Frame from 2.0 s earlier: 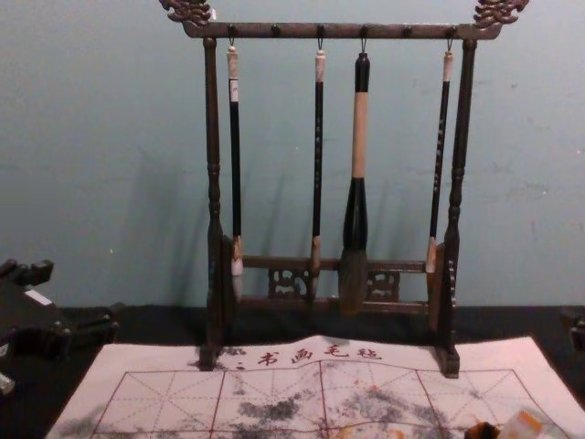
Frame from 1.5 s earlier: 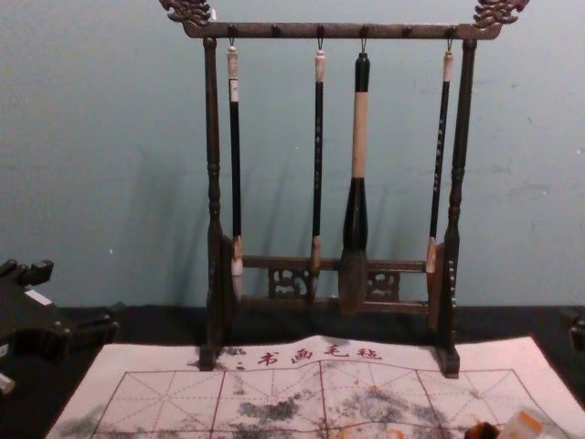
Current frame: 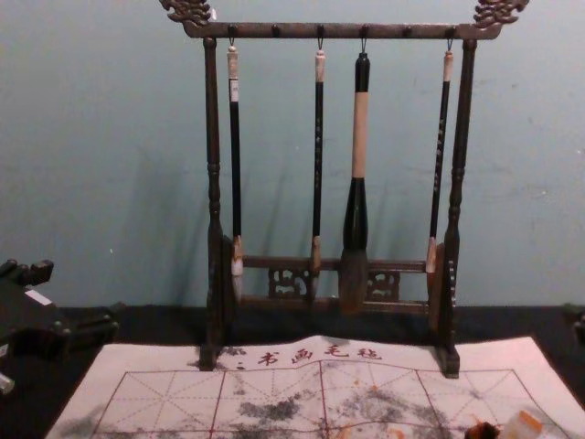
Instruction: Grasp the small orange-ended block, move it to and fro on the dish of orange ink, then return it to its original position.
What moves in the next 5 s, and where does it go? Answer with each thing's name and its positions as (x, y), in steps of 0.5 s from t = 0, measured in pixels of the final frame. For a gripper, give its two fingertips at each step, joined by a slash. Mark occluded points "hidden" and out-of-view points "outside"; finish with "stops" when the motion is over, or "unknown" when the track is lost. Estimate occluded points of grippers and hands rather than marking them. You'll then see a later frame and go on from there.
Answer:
robot's right gripper: (572, 312)/outside (581, 290)/outside (567, 319)/outside (540, 400)/outside outside/(580, 403) outside/(574, 409) outside/(570, 403) outside/(563, 403) outside/(560, 404) outside/(560, 404) outside/(549, 412)

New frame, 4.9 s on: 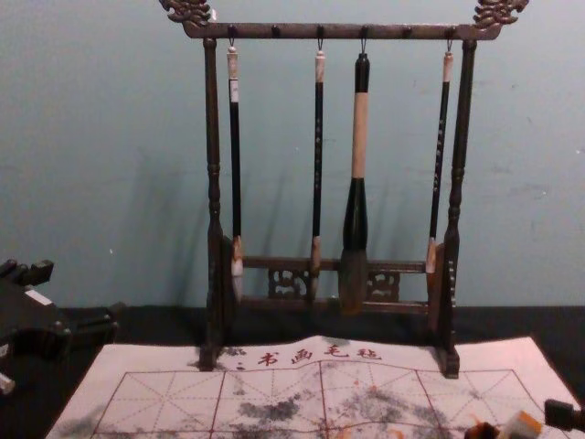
small orange-ended block: (516, 434) (515, 434) (515, 434) (515, 434) (505, 423) (517, 372) (473, 373) (411, 383) (381, 417) (360, 434) (349, 436)
robot's right gripper: outside/(551, 410) (535, 432)/(544, 423) (539, 430)/(544, 425) (539, 430)/(544, 425) (538, 409)/(543, 405) (557, 355)/(562, 350) (516, 349)/(521, 343) (440, 358)/(444, 351) (402, 399)/(405, 392) (382, 430)/(386, 422) outside/(372, 433)

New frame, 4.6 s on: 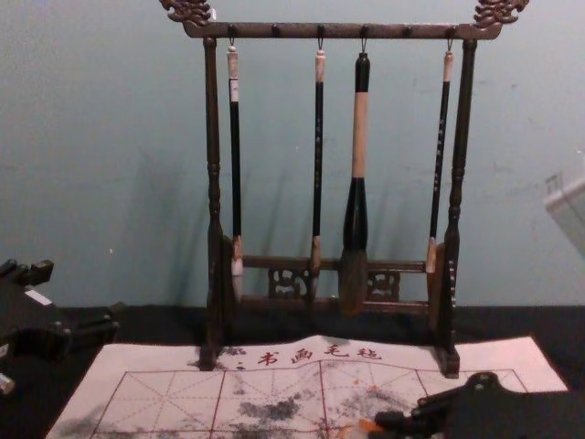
small orange-ended block: (356, 436) (347, 436) (351, 430) (371, 430) (369, 432) (362, 434) (354, 436) (367, 435) (381, 433) (374, 433) (362, 434)
robot's right gripper: (378, 436)/(381, 428) outside/(370, 432) (370, 417)/(374, 410) (392, 413)/(396, 406) (415, 436)/(418, 428) outside/(399, 437) (375, 437)/(378, 428) (382, 416)/(386, 409) (403, 420)/(407, 413) (403, 437)/(407, 430) outside/(384, 432)

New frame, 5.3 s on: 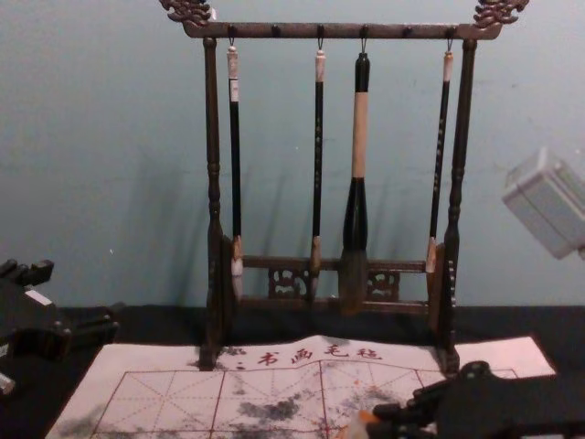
small orange-ended block: (355, 434) (368, 431) (375, 435) (361, 437) (348, 434) (359, 430) (363, 431) (364, 431) (364, 429) (368, 427) (393, 416)
robot's right gripper: (376, 429)/(379, 421) (391, 415)/(394, 407) (400, 434)/(404, 425) outside/(384, 434) (364, 429)/(367, 421) (381, 419)/(384, 412) (395, 432)/(399, 424) (387, 430)/(390, 421) (385, 416)/(389, 408) (389, 416)/(393, 408) (414, 397)/(418, 389)

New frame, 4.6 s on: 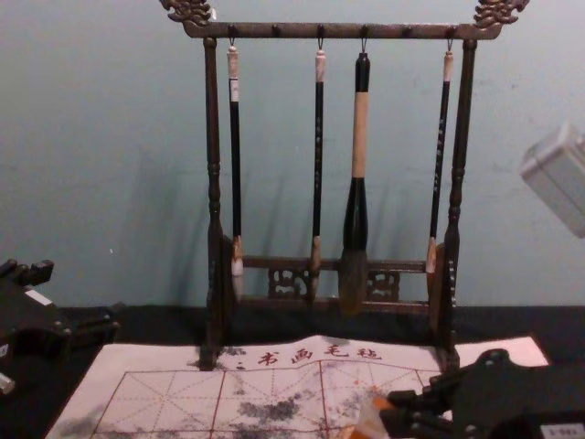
small orange-ended block: (369, 427) (399, 413) (481, 379) (526, 386) (526, 406) (525, 425) (520, 432) (516, 433) stops
robot's right gripper: (390, 415)/(394, 407) (426, 392)/(430, 384) (511, 360)/(515, 353) (560, 367)/(564, 360) (562, 394)/(566, 387) (551, 418)/(555, 411) (542, 427)/(546, 420) (535, 428)/(539, 421) (534, 433)/(538, 426) stops

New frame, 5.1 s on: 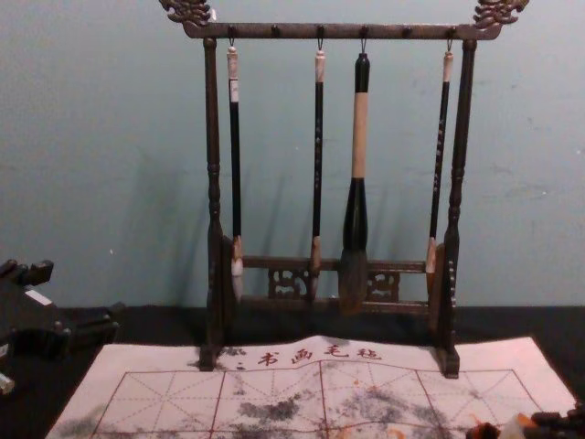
robot's right gripper: (535, 434)/(539, 427) outside/(539, 421) outside/(545, 407) outside/(550, 401) (514, 395)/(562, 342) outside outside stops

